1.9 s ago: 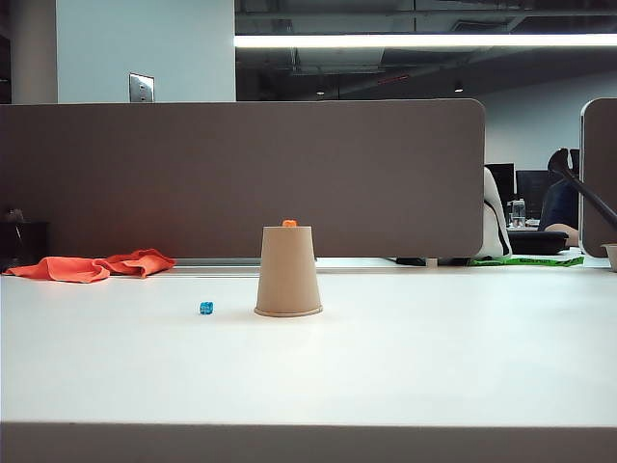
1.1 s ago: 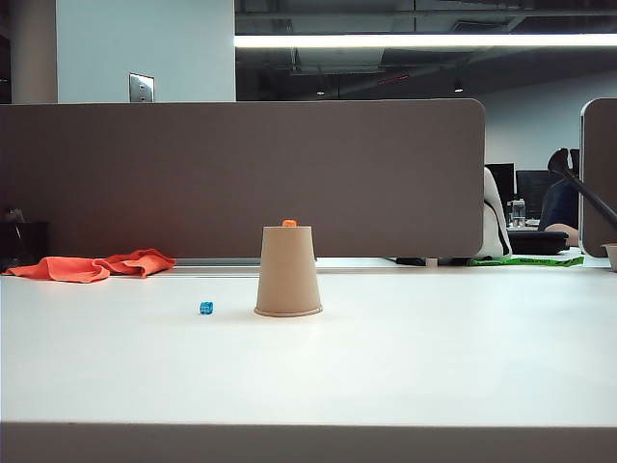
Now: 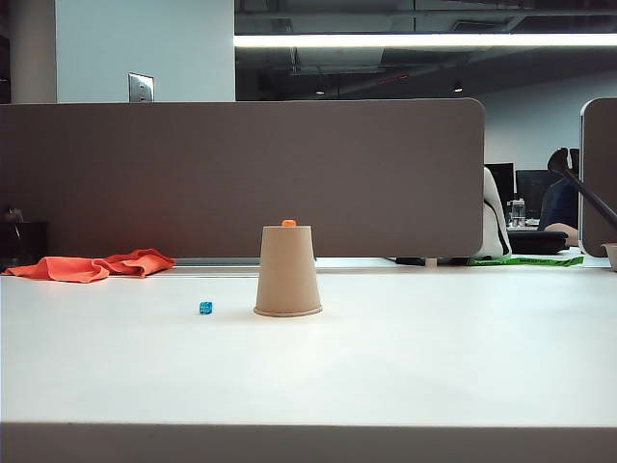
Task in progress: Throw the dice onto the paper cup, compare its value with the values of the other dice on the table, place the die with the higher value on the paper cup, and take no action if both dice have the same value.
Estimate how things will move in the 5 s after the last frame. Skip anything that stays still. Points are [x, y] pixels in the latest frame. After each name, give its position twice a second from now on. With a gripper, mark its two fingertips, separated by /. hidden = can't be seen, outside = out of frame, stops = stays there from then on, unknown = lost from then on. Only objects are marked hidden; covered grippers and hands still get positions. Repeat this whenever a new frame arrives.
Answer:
robot's left gripper: outside [93, 182]/[96, 182] [111, 202]/[114, 203] [123, 239]/[126, 240] [136, 238]/[139, 238] stops
robot's right gripper: outside [586, 4]/[587, 5] [420, 102]/[421, 103] [363, 129]/[364, 130] [352, 148]/[352, 148] [310, 190]/[324, 192] [307, 208]/[321, 209] [300, 218]/[312, 218] [290, 228]/[310, 226] [286, 221]/[307, 219] [292, 191]/[311, 193]

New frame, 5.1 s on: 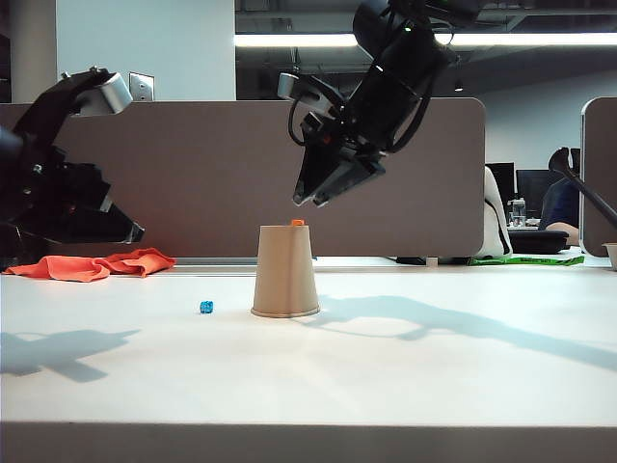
orange die: [297, 225] [297, 225] [297, 225] [293, 225] [286, 225] stops
robot's right gripper: [294, 201]/[313, 203] [286, 198]/[305, 202] [285, 211]/[303, 214] [282, 224]/[300, 226] [288, 225]/[295, 226] [285, 222]/[295, 223] [279, 216]/[289, 217] [272, 211]/[285, 213] [273, 217]/[285, 218] [276, 222]/[282, 223] [276, 221]/[281, 222]

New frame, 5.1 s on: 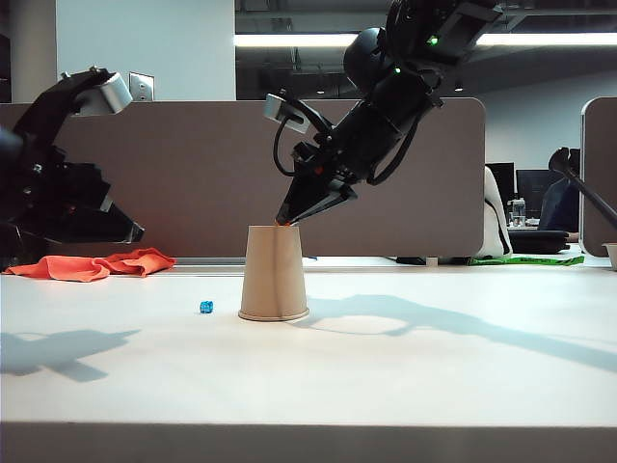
orange die: [283, 223] [283, 216] [302, 211] [351, 233] [372, 248] [394, 278] [397, 296] [396, 305] stops
robot's left gripper: [138, 233]/[140, 234] [138, 233]/[140, 234] [138, 233]/[140, 234] [138, 233]/[140, 233] [138, 233]/[140, 234] [138, 233]/[140, 234] [138, 233]/[140, 234] [139, 229]/[141, 229] [139, 227]/[142, 227] [141, 219]/[144, 219] [144, 218]/[147, 219]
robot's right gripper: [276, 221]/[281, 222] [275, 219]/[280, 219] [298, 200]/[303, 199] [347, 246]/[353, 245] [365, 250]/[371, 249] [370, 257]/[384, 256] [374, 260]/[388, 260] [397, 214]/[397, 214] [422, 231]/[423, 231] [434, 222]/[435, 222] [438, 236]/[439, 236]

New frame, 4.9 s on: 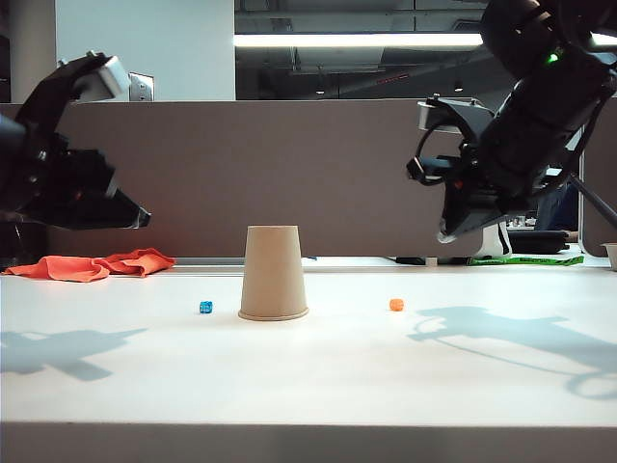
robot's left gripper: [144, 218]/[147, 218] [150, 253]/[152, 255] [186, 234]/[201, 240] [187, 248]/[205, 254] [185, 265]/[205, 274] [187, 283]/[215, 297] [202, 272]/[230, 281] [193, 286]/[221, 294] [193, 294]/[221, 303] [196, 301]/[224, 309] [202, 302]/[228, 308]
robot's right gripper: [442, 240]/[443, 240] [424, 212]/[425, 212] [418, 212]/[419, 212] [418, 211]/[419, 211] [443, 239]/[444, 239] [454, 245]/[455, 245] stops

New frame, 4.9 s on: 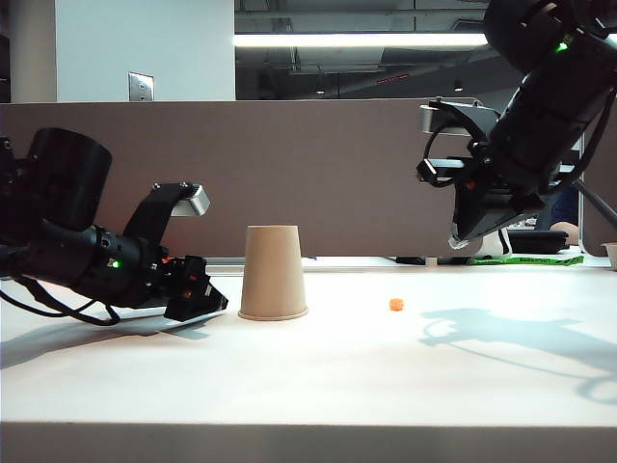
robot's left gripper: [202, 299]/[228, 306] [206, 305]/[224, 310] [210, 307]/[219, 308] [216, 260]/[225, 261] [243, 176]/[250, 177] [264, 180]/[270, 181] [267, 199]/[272, 200] [276, 206]/[281, 205] [269, 212]/[279, 211] [270, 181]/[280, 182] [200, 115]/[201, 115]
robot's right gripper: [454, 245]/[455, 245] [453, 245]/[454, 245] [453, 245]/[454, 245] [453, 245]/[454, 245] [453, 245]/[454, 244] [453, 244]/[454, 244] [453, 244]/[454, 244] [453, 244]/[454, 244] [453, 244]/[454, 244] [452, 243]/[453, 243] [476, 161]/[477, 161]

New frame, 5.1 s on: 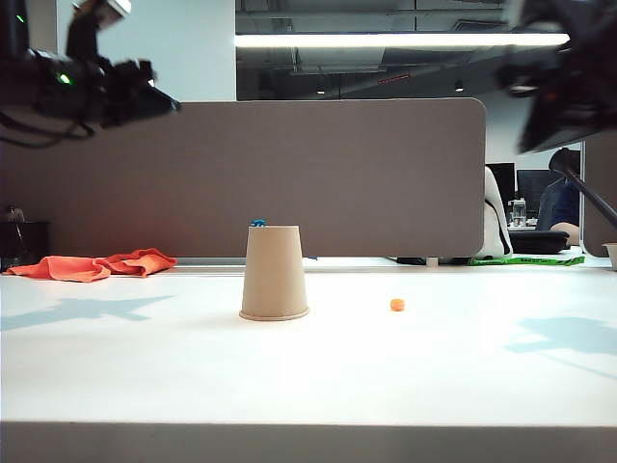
robot's left gripper: [175, 104]/[177, 103] [124, 95]/[126, 94] [100, 59]/[102, 58] [65, 54]/[67, 53] [2, 33]/[5, 33] outside outside outside outside outside outside
robot's right gripper: [520, 151]/[521, 151] outside outside outside outside outside outside outside outside outside outside

